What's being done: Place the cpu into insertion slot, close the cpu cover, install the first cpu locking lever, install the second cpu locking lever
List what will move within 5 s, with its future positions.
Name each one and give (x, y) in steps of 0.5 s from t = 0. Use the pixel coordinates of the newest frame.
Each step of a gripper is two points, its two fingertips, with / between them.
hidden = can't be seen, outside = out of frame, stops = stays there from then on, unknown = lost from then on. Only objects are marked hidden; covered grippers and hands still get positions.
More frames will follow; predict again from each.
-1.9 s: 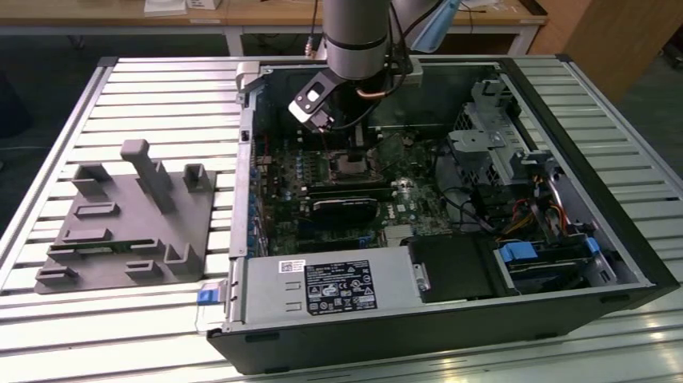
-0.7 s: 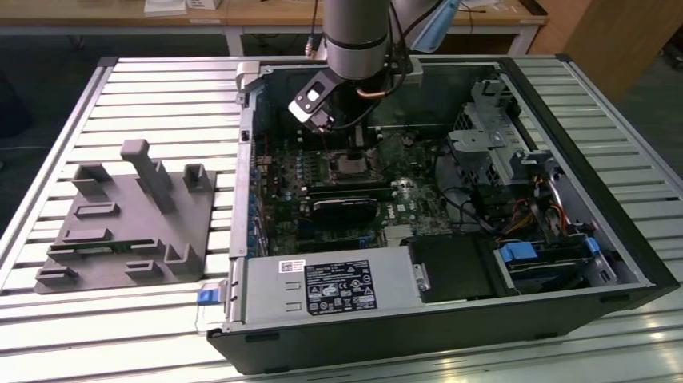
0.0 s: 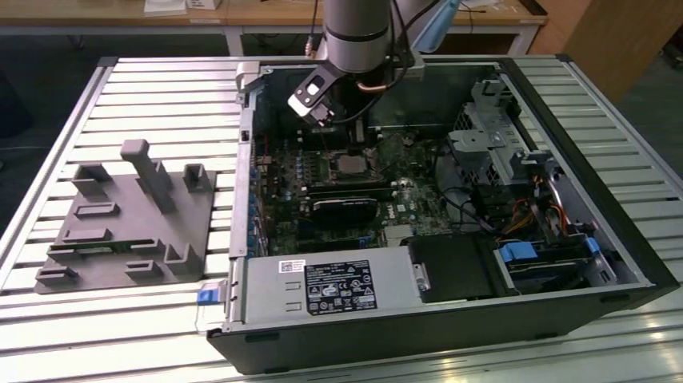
gripper: (355, 159)/(355, 158) (355, 155)/(355, 154) (356, 152)/(356, 152) (356, 152)/(356, 152) (356, 152)/(356, 152) (356, 151)/(356, 150) (356, 148)/(356, 148) (356, 147)/(356, 147) stops

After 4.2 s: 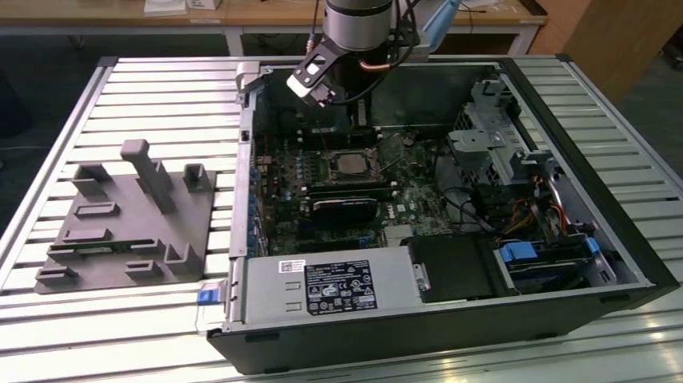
gripper: (357, 146)/(356, 146) (359, 146)/(359, 146) (363, 146)/(363, 146) (368, 146)/(368, 146) (374, 146)/(374, 145) (381, 145)/(381, 145) (389, 145)/(389, 145) (397, 145)/(397, 144) (405, 144)/(405, 144) (411, 144)/(411, 144) (412, 146)/(412, 145)

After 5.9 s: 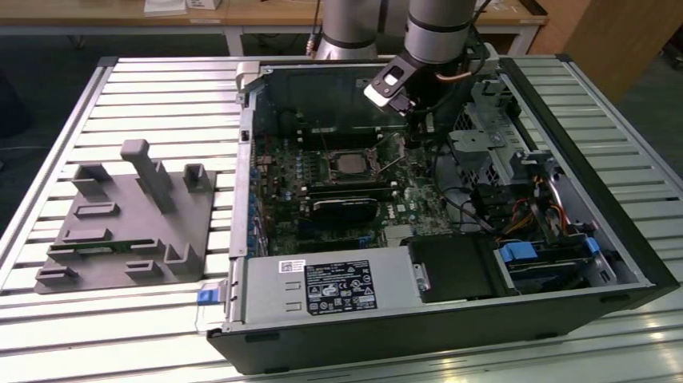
metal CPU socket cover: (388, 152) (388, 152) (388, 152) (388, 151) (382, 152) (373, 155) (364, 158) (355, 161) stops
gripper: (409, 151)/(409, 151) (409, 151)/(409, 151) (405, 152)/(405, 152) (403, 152)/(403, 152) (400, 152)/(400, 152) (393, 152)/(393, 152) (384, 153)/(384, 152) (375, 153)/(375, 153) (367, 153)/(367, 153) (360, 154)/(360, 154) (356, 157)/(356, 157)

